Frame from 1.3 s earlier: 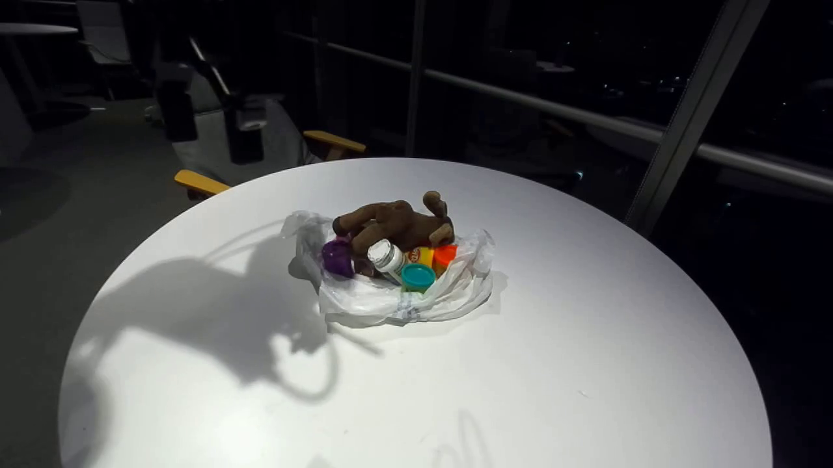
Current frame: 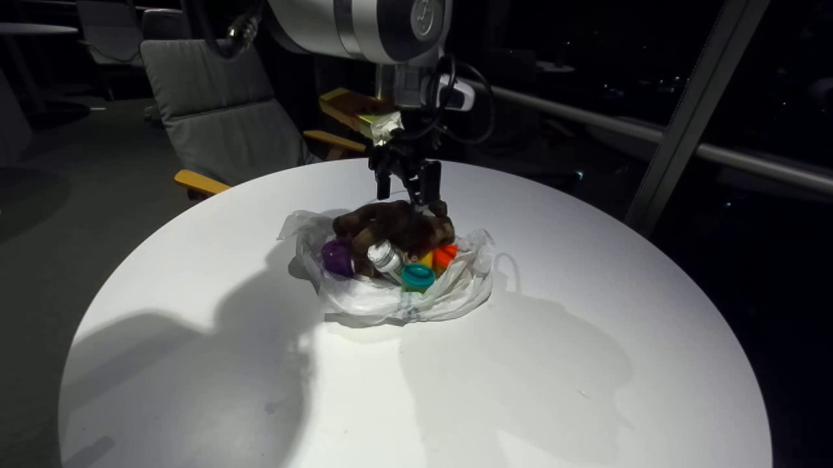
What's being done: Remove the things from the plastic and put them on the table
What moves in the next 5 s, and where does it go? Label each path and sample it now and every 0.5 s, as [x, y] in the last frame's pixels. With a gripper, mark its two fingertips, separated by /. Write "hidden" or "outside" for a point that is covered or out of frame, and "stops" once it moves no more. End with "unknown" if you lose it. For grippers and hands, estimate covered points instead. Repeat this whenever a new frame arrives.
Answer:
brown plush moose: [396, 229] [397, 223] [410, 194] [437, 199] [474, 325] [473, 360] stops
white pill bottle: [389, 263] [381, 270] [375, 282] stops
gripper: [416, 223]/[385, 200] [397, 231]/[384, 219] [399, 187]/[394, 183] [433, 193]/[427, 187] [461, 315]/[455, 308] [487, 350]/[461, 320] [476, 233]/[438, 206] [400, 247]/[378, 216] [404, 284]/[391, 248] [411, 289]/[403, 252] [413, 288]/[405, 254]

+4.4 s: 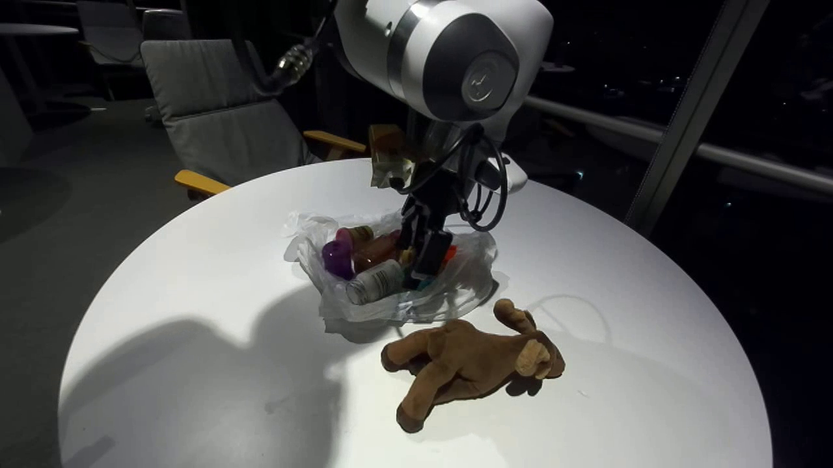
play-doh tub with teal lid: [416, 282] [418, 281] [420, 277] [421, 265] [428, 254] [450, 285] [477, 345] [504, 406] [510, 420] stops
gripper: [410, 289]/[401, 252] [413, 288]/[405, 253] [415, 290]/[411, 269] [422, 282]/[418, 263] [421, 244]/[416, 222] [459, 295]/[452, 259] [471, 361]/[465, 313] [487, 425]/[480, 375] [530, 449]/[512, 369] [543, 324]/[511, 255] [420, 195]/[400, 154]

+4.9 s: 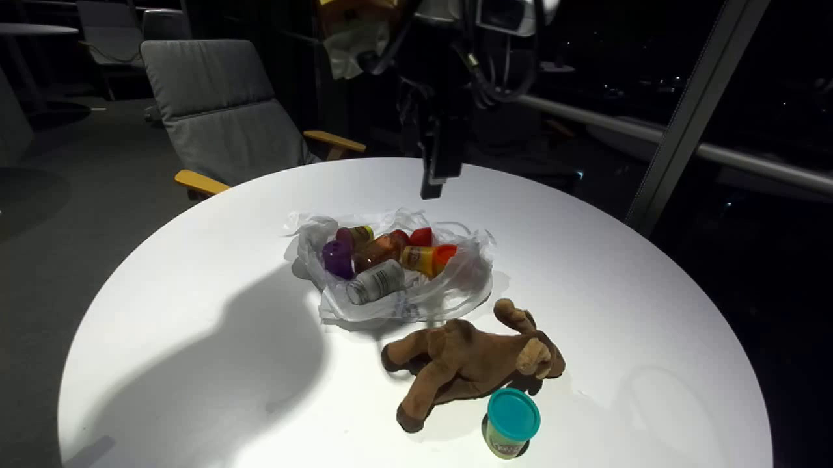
play-doh tub with red lid: [442, 260] [442, 260] [443, 260] [444, 261] [445, 258] [446, 253] [442, 227] [439, 216] [439, 262] [438, 304] [437, 323]
gripper: [433, 198]/[412, 155] [399, 229]/[387, 193] [425, 265]/[418, 231] [443, 275]/[438, 242] [455, 278]/[453, 257] [452, 268]/[451, 249] [432, 225]/[430, 205] [455, 234]/[453, 211] [445, 287]/[443, 260] [451, 323]/[444, 297] [452, 345]/[443, 313]

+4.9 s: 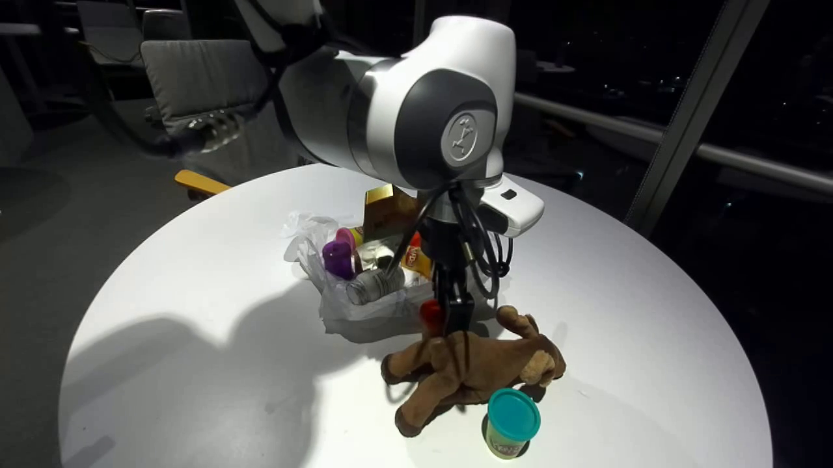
white pill bottle: [375, 282] [375, 282] [375, 282] [375, 282] [375, 282] [376, 283] [378, 283] [379, 274] [364, 235] [259, 252] [210, 295]
gripper: [448, 344]/[440, 318] [477, 296]/[459, 253] [402, 252]/[376, 218] [381, 273]/[348, 243] [388, 285]/[353, 259] [386, 295]/[353, 272] [381, 289]/[363, 277] [383, 287]/[365, 275] [376, 231]/[358, 221] [256, 255]/[235, 247] [220, 292]/[194, 289]

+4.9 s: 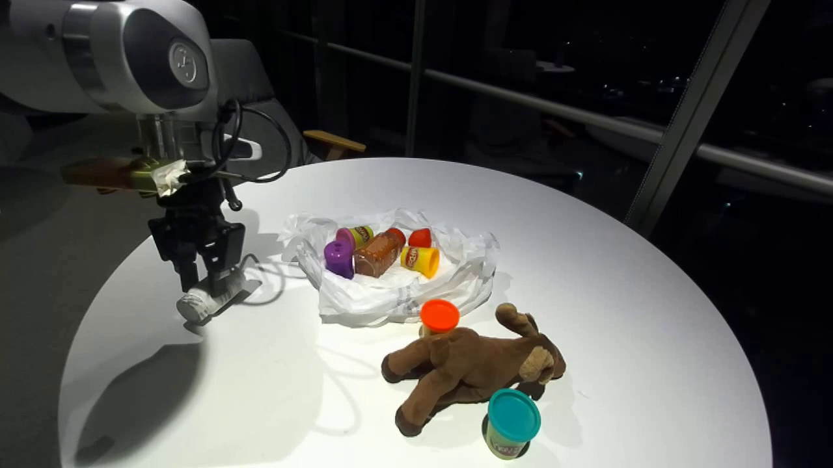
yellow play-doh tub with orange lid: [419, 260] [419, 260] [419, 260] [419, 260] [419, 260] [419, 260] [419, 260] [419, 255] [403, 234] [304, 269] [223, 308]
gripper: [219, 293]/[194, 289] [248, 266]/[206, 260] [340, 230]/[304, 214] [396, 252]/[375, 228] [420, 260]/[415, 233] [424, 271]/[430, 244] [420, 273]/[428, 250] [421, 268]/[427, 255] [414, 230]/[416, 216] [323, 233]/[320, 218] [231, 311]/[223, 295]

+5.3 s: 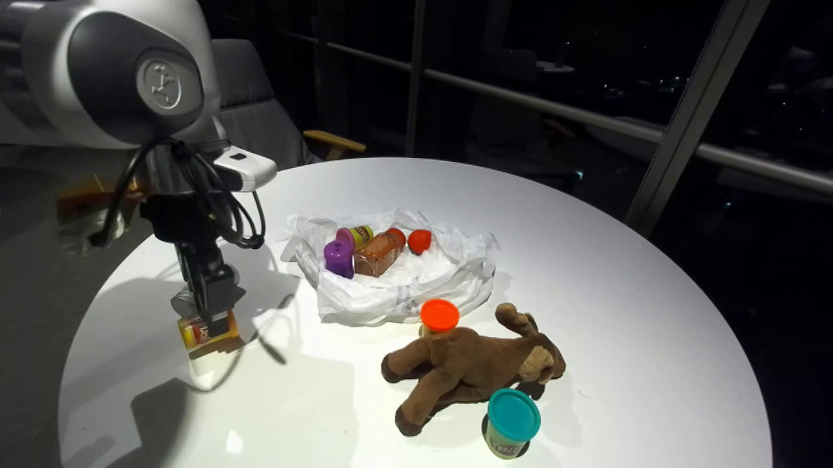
yellow play-doh tub with orange lid: [210, 333] [215, 348] [217, 374] [217, 353] [216, 350] [216, 350] [217, 364] stops
purple plastic cup: [338, 259] [338, 259] [338, 259] [338, 259] [338, 259] [338, 259] [343, 260] [337, 236] [326, 257] [368, 340] [357, 363]
gripper: [220, 330]/[209, 315] [254, 302]/[227, 279] [320, 218]/[286, 200] [352, 232]/[319, 215] [352, 260]/[322, 238] [344, 266]/[318, 243] [346, 266]/[333, 251] [344, 237]/[330, 223] [323, 246]/[305, 229] [371, 348]/[352, 324] [385, 360]/[362, 332]

